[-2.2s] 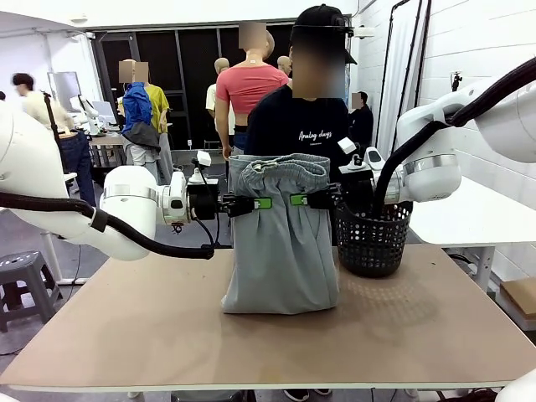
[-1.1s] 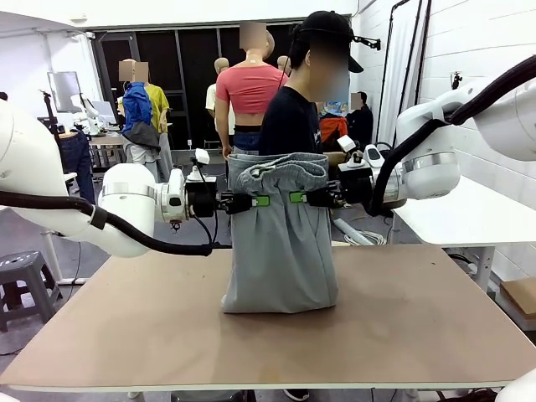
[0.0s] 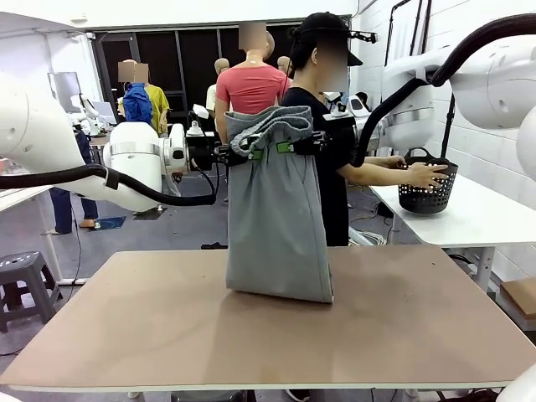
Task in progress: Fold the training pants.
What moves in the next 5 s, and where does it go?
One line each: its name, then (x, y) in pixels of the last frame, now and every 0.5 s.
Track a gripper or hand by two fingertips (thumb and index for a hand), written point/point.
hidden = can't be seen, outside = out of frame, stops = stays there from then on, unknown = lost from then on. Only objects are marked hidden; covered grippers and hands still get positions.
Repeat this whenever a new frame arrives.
gray training pants: (276, 208) (274, 208) (264, 194) (264, 204) (264, 213) (265, 224) (266, 239) (267, 242) (268, 257) (269, 271) (270, 282)
hand on the left: (403, 158)/(415, 162) (392, 172)/(402, 177) (328, 221)/(333, 232) (321, 224)/(325, 235) (313, 227)/(317, 238) (304, 229)/(307, 240) (294, 228)/(294, 240) (289, 228)/(288, 239) (286, 227)/(284, 238) (282, 226)/(279, 237) (280, 225)/(276, 236)
hand on the right: (428, 163)/(448, 167) (421, 178)/(439, 182) (376, 236)/(384, 244) (365, 242)/(368, 251) (354, 248)/(353, 259) (338, 251)/(333, 263) (304, 243)/(296, 255) (289, 237)/(282, 248) (285, 236)/(279, 247) (282, 236)/(277, 247) (279, 235)/(275, 246)
robot's left gripper: (264, 154)/(263, 153) (263, 158)/(262, 157) (258, 139)/(258, 139) (260, 136)/(259, 135) (258, 170)/(257, 170) (256, 197)/(256, 197) (256, 215)/(256, 215) (256, 220)/(256, 220) (255, 251)/(255, 251) (254, 275)/(255, 275) (255, 278)/(255, 279)
robot's right gripper: (277, 147)/(277, 148) (277, 152)/(278, 153) (267, 138)/(267, 139) (264, 140)/(264, 141) (265, 175)/(265, 176) (272, 200)/(272, 200) (272, 218)/(273, 218) (273, 222)/(274, 222) (275, 255)/(276, 254) (279, 280)/(280, 279) (279, 281)/(279, 280)

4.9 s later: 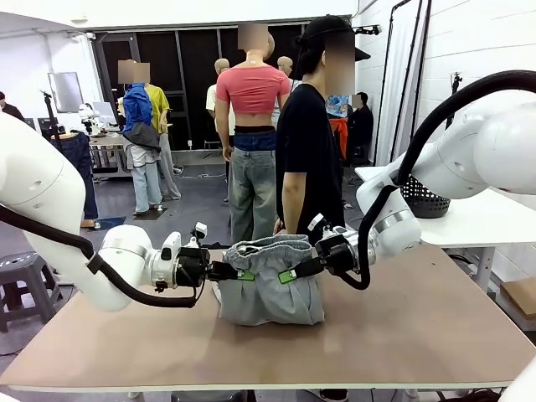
gray training pants: (270, 282) (270, 282) (270, 282) (269, 280) (269, 276) (269, 273) (269, 268) (268, 268) (268, 272) (267, 275) (267, 278)
robot's left gripper: (255, 277)/(255, 277) (254, 298)/(254, 299) (257, 280)/(257, 280) (260, 269)/(260, 269) (259, 259)/(258, 259) (259, 260)/(259, 260) (258, 250)/(258, 250) (257, 250)/(257, 251) (258, 258)/(258, 259) (256, 263)/(256, 264) (256, 267)/(256, 269)
robot's right gripper: (278, 280)/(279, 279) (280, 297)/(280, 295) (277, 285)/(277, 284) (278, 268)/(278, 267) (277, 259)/(277, 258) (278, 259)/(278, 259) (276, 249)/(276, 249) (274, 250)/(274, 250) (274, 259)/(274, 258) (274, 262)/(273, 261) (275, 267)/(275, 265)

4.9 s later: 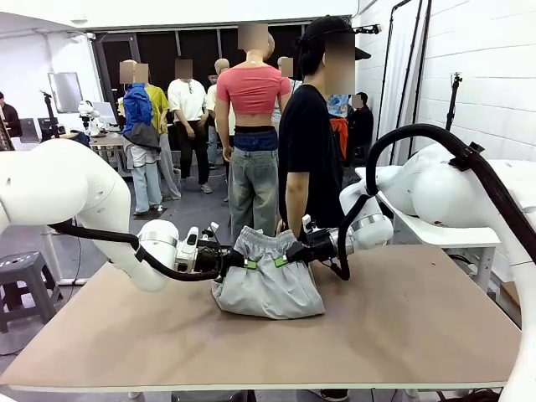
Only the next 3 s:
robot's left gripper: (256, 267)/(256, 268) (252, 266)/(250, 270) (247, 259)/(240, 270) (228, 250)/(219, 265) (212, 239)/(202, 255) stops
robot's right gripper: (275, 266)/(275, 265) (278, 267)/(276, 262) (292, 269)/(285, 256) (316, 258)/(304, 246) (330, 248)/(317, 235) stops

